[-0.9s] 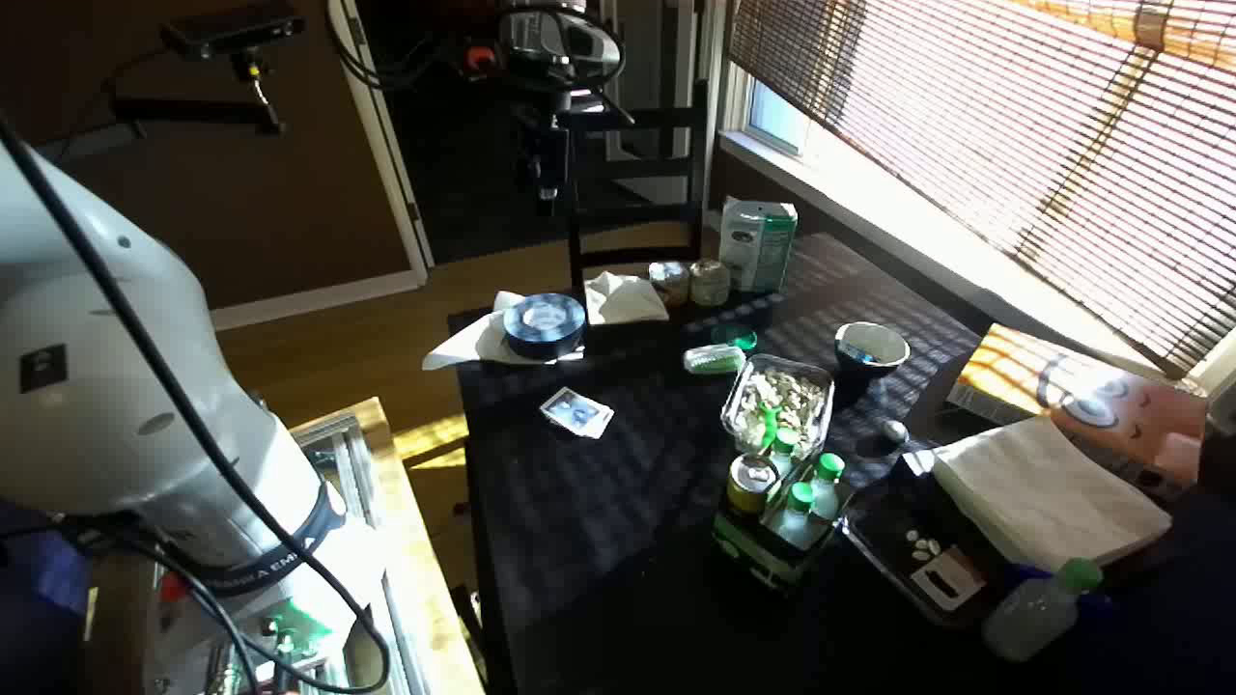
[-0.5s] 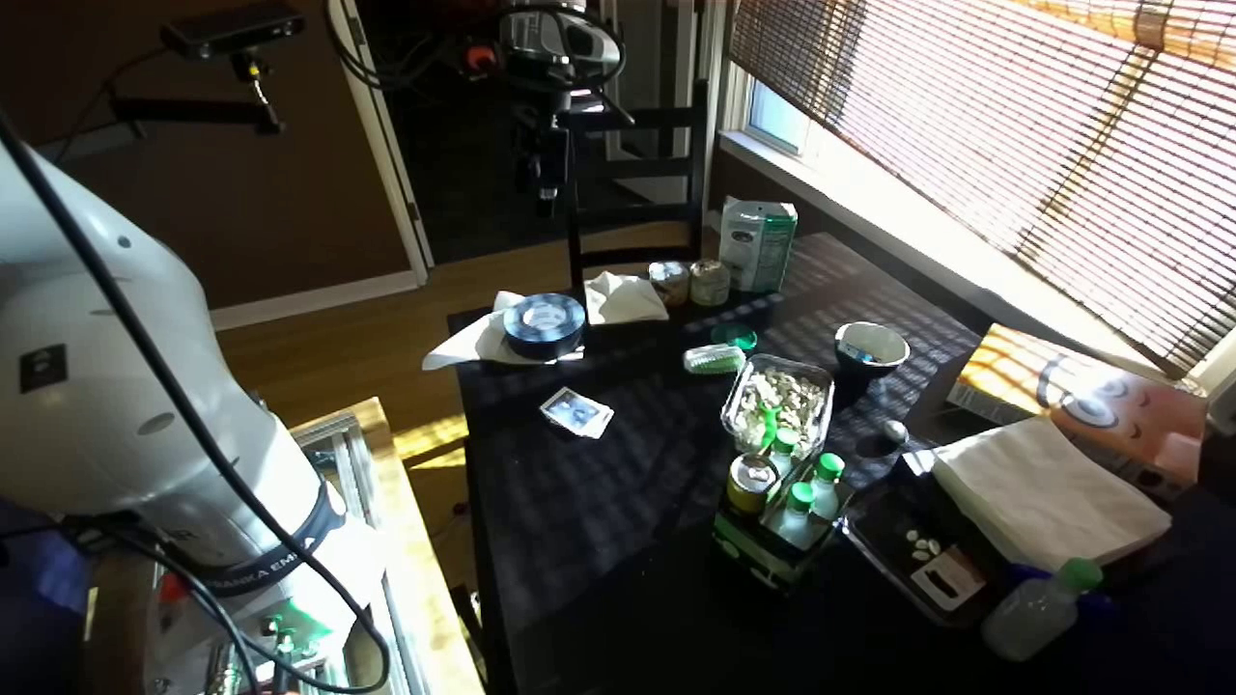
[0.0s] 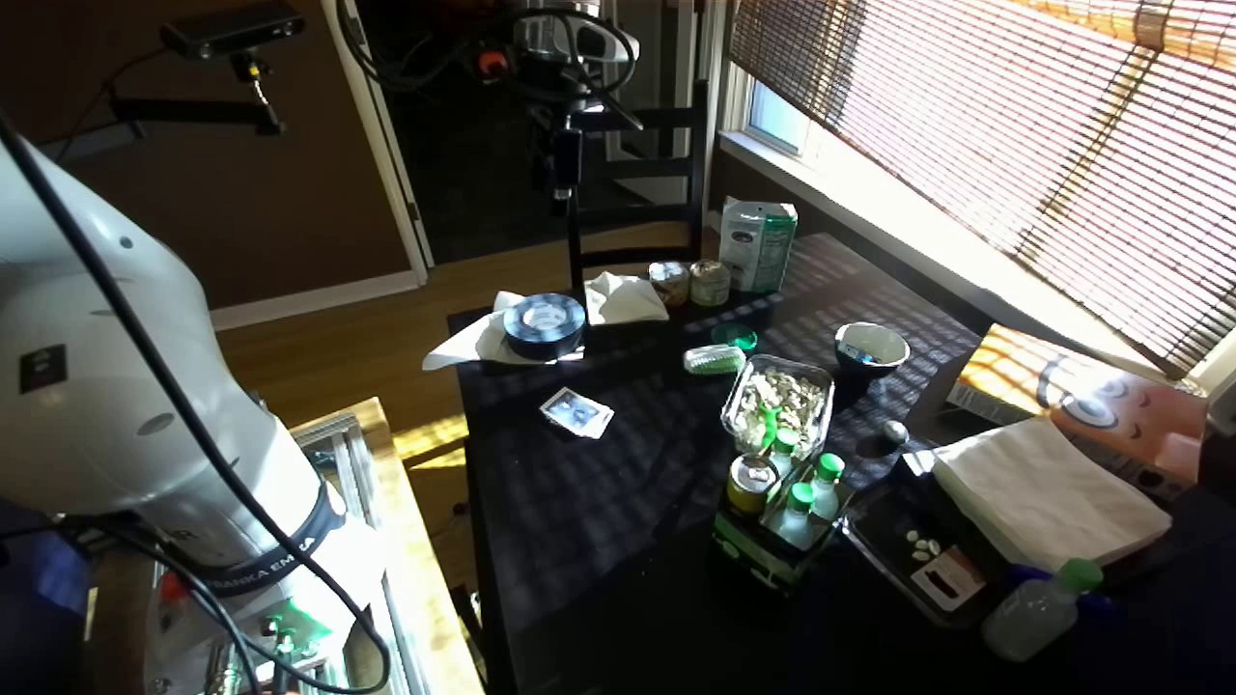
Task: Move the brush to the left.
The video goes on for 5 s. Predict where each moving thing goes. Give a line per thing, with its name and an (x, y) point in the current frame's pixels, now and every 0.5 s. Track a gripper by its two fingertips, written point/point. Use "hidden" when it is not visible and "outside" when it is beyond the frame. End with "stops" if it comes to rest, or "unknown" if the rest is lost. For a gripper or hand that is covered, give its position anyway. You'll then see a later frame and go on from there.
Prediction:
green and white brush: (715, 359) (715, 359) (715, 359) (715, 359) (715, 359) (715, 359) (715, 359) (715, 359) (718, 352) (743, 317) (723, 294)
gripper: (560, 216)/(543, 195) (664, 247)/(653, 221) (690, 283)/(682, 260) (699, 286)/(686, 265) (706, 317)/(689, 298) (713, 340)/(701, 326) (712, 336)/(700, 325) (719, 356)/(710, 346) (714, 353)/(711, 349) (742, 305)/(738, 299) (721, 277)/(718, 270)

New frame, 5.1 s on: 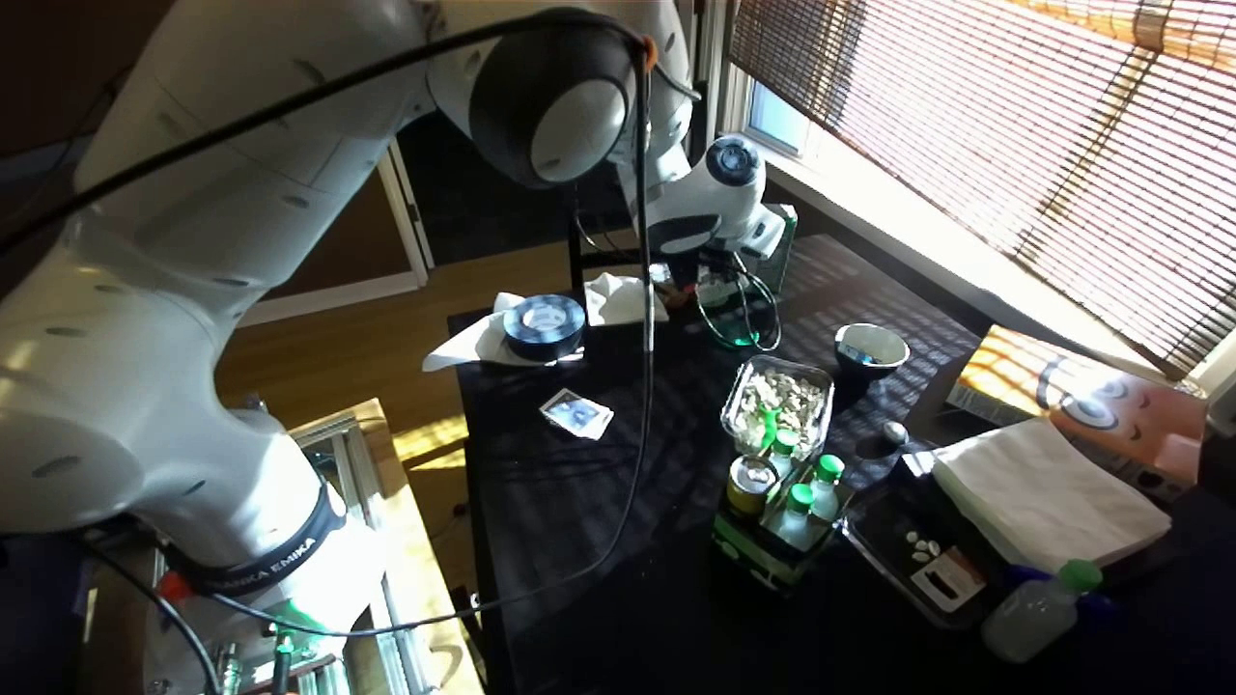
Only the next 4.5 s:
green and white brush: (720, 291) hidden hidden hidden hidden hidden (672, 328) stops
gripper: (716, 271)/(713, 264) (668, 263)/(664, 255) (631, 283)/(627, 274) (640, 275)/(638, 267) (650, 275)/(649, 266) (651, 295)/(649, 287) (662, 312)/(659, 298) (678, 321)/(668, 286) (680, 320)/(666, 282) (702, 326)/(689, 293)

